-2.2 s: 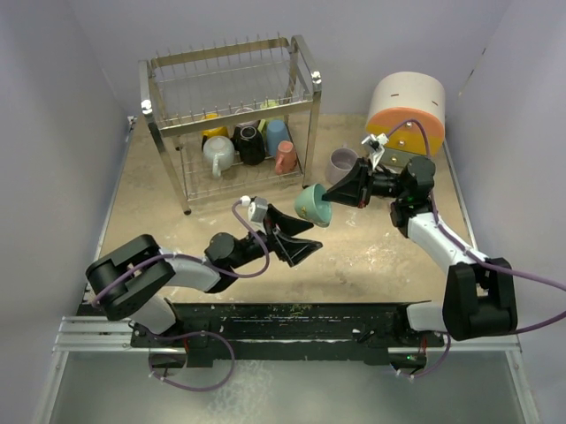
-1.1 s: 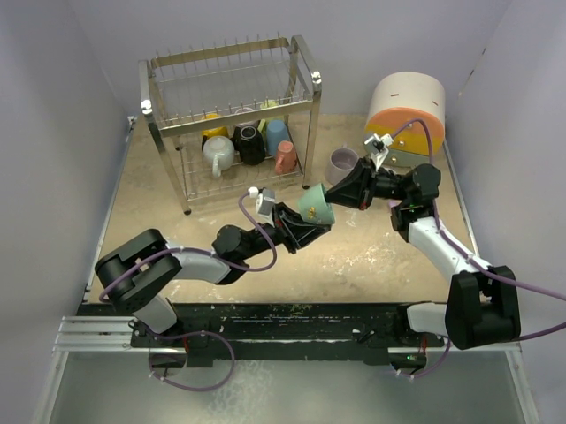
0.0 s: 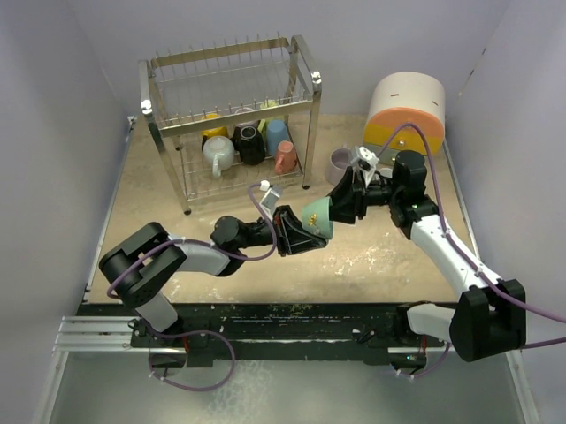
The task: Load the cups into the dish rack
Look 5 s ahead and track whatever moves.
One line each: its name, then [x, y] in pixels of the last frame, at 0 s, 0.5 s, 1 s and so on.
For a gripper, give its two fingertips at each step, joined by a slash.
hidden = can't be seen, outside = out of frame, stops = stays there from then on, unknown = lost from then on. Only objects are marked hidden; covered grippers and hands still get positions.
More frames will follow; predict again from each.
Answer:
green flowered cup: [317, 218] [315, 215] [313, 212] [303, 207] [274, 187] [265, 173] [262, 168] [261, 167] [261, 168] stops
robot's left gripper: [325, 240]/[325, 242] [324, 230]/[323, 239] [327, 232]/[326, 236] [314, 229]/[314, 230] [278, 212]/[279, 213] [259, 191]/[261, 192] [251, 183]/[253, 184] [246, 177]/[248, 178] [245, 180]/[247, 181] [245, 179]/[250, 183] [239, 178]/[250, 185]
robot's right gripper: [319, 214]/[318, 205] [317, 207]/[317, 207] [317, 205]/[316, 205] [320, 211]/[318, 194] [329, 201]/[335, 178] [333, 199]/[341, 176] stops

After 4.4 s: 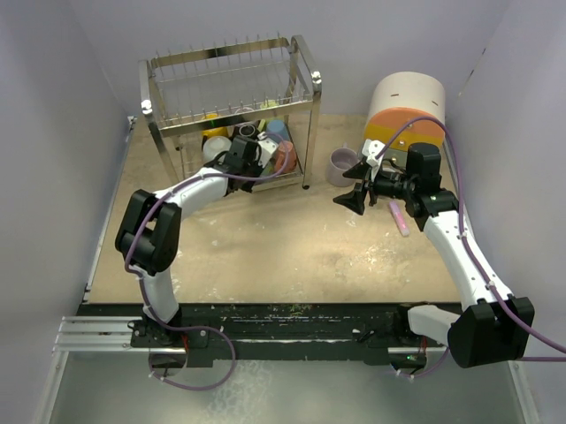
robot's left gripper: [245, 179]/[250, 183] [240, 178]/[250, 184] [249, 203]/[260, 209] [248, 214]/[264, 226] [249, 219]/[263, 228] [248, 219]/[259, 227] [246, 222]/[258, 228] [243, 226]/[257, 230] [242, 230]/[256, 232] stops
robot's right gripper: [334, 198]/[343, 174] [334, 198]/[343, 174] [335, 196]/[345, 173] [344, 194]/[355, 172] [349, 195]/[362, 172] [357, 182]/[371, 157] [362, 179]/[375, 152] [360, 179]/[363, 147] [356, 183]/[349, 156] [348, 180]/[343, 162] [346, 181]/[344, 173]

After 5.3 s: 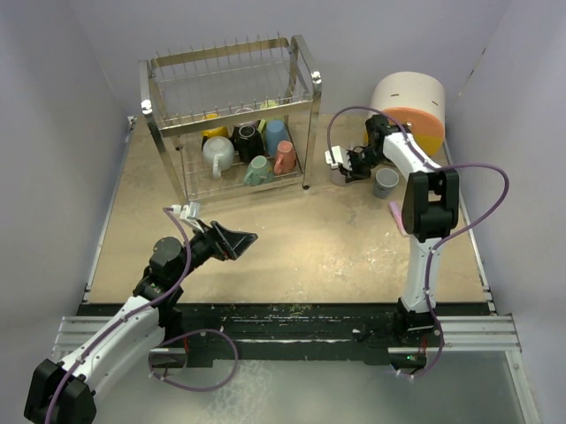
large lavender mug: [343, 166] [336, 188] [318, 232] [307, 246] [312, 253] [313, 256] [314, 256] [316, 256] [321, 238] [328, 211] [344, 191]
robot's left gripper: [240, 232]/[255, 235] [249, 229]/[259, 240] [256, 228]/[262, 244] [256, 230]/[264, 242] [246, 232]/[259, 236] [245, 231]/[257, 235] [245, 231]/[256, 233] [245, 230]/[256, 232] [246, 229]/[256, 231] [253, 229]/[261, 232] [262, 221]/[262, 225]
robot's right gripper: [345, 181]/[344, 180] [341, 202]/[341, 201] [328, 248]/[328, 247] [323, 259]/[322, 258] [329, 265]/[323, 262] [323, 261]/[313, 246] [322, 251]/[327, 231] [323, 245]/[327, 237] [330, 232]/[330, 231] [333, 191]/[333, 190] [345, 169]/[345, 168]

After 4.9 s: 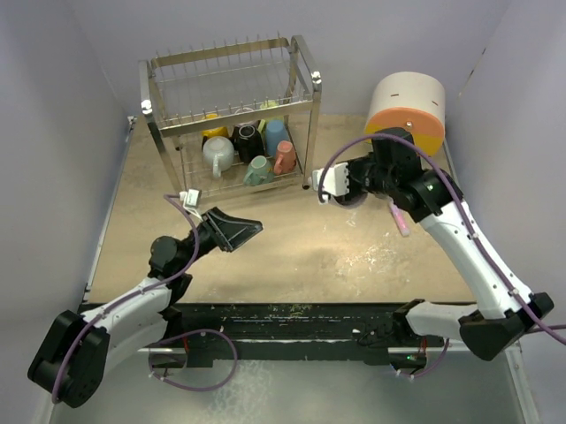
large lavender mug: [345, 188] [334, 209] [317, 216] [317, 226] [319, 227] [314, 227] [307, 227] [299, 224] [286, 209] [284, 171] [277, 113]
robot's left gripper: [260, 222]/[261, 226] [285, 247]/[283, 249] [304, 250]/[301, 243] [317, 252]/[315, 246] [319, 251]/[319, 249] [313, 250]/[312, 249] [310, 247]/[310, 247] [301, 248]/[301, 250] [286, 240]/[287, 242] [279, 193]/[282, 197] [273, 137]/[277, 139]
robot's right gripper: [343, 167]/[343, 166] [334, 204]/[333, 204] [315, 216]/[315, 216] [315, 226]/[315, 225] [320, 230]/[319, 229] [330, 233]/[326, 231] [337, 208]/[335, 185] [338, 190]/[346, 156] [335, 211]/[341, 188] [335, 221]/[340, 199] [340, 217]/[347, 193]

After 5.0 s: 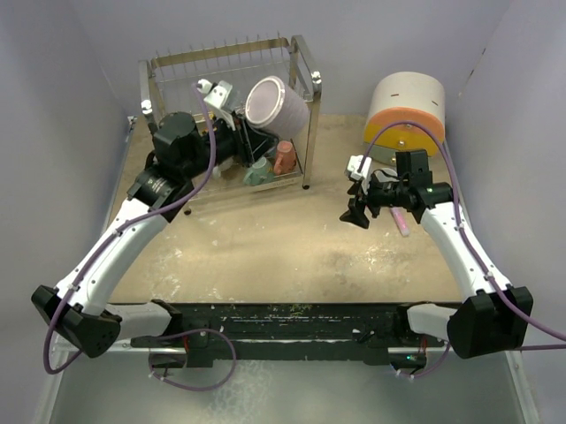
large lavender mug: [277, 109] [259, 45] [248, 43] [237, 42] [243, 50] [246, 55] [250, 57] [253, 58] stops
robot's left gripper: [273, 134]/[277, 137] [260, 77]/[265, 78] [242, 60]/[248, 60] [235, 67]/[240, 67] [239, 75]/[244, 76] [242, 80]/[246, 80] [242, 80]/[247, 81] [242, 75]/[251, 77] [229, 53]/[250, 58] [217, 54]/[246, 61] [227, 95]/[250, 110]

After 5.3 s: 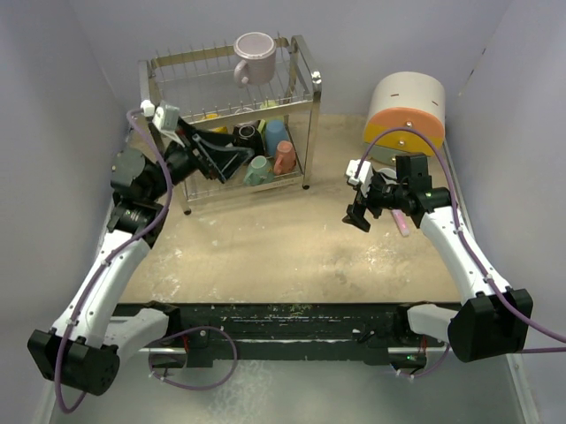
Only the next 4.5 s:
small gray-blue mug: [386, 182] [386, 182] [386, 182] [386, 182] [386, 182] [385, 182] [370, 182] [356, 182] [336, 206] [324, 223]
robot's left gripper: [234, 135]/[252, 149] [235, 190]/[249, 197] [231, 211]/[247, 213] [227, 217]/[244, 219] [224, 222]/[241, 226] [225, 226]/[242, 229] [229, 227]/[244, 231] [239, 222]/[247, 234] [269, 225]/[275, 247] [280, 212]/[285, 235]
robot's right gripper: [343, 219]/[353, 189] [346, 217]/[358, 188] [364, 199]/[385, 176] [376, 169]/[403, 157] [388, 173]/[404, 170] [393, 175]/[398, 174] [392, 179]/[392, 179] [364, 172]/[364, 172] [345, 181]/[345, 180] [323, 212]/[323, 211]

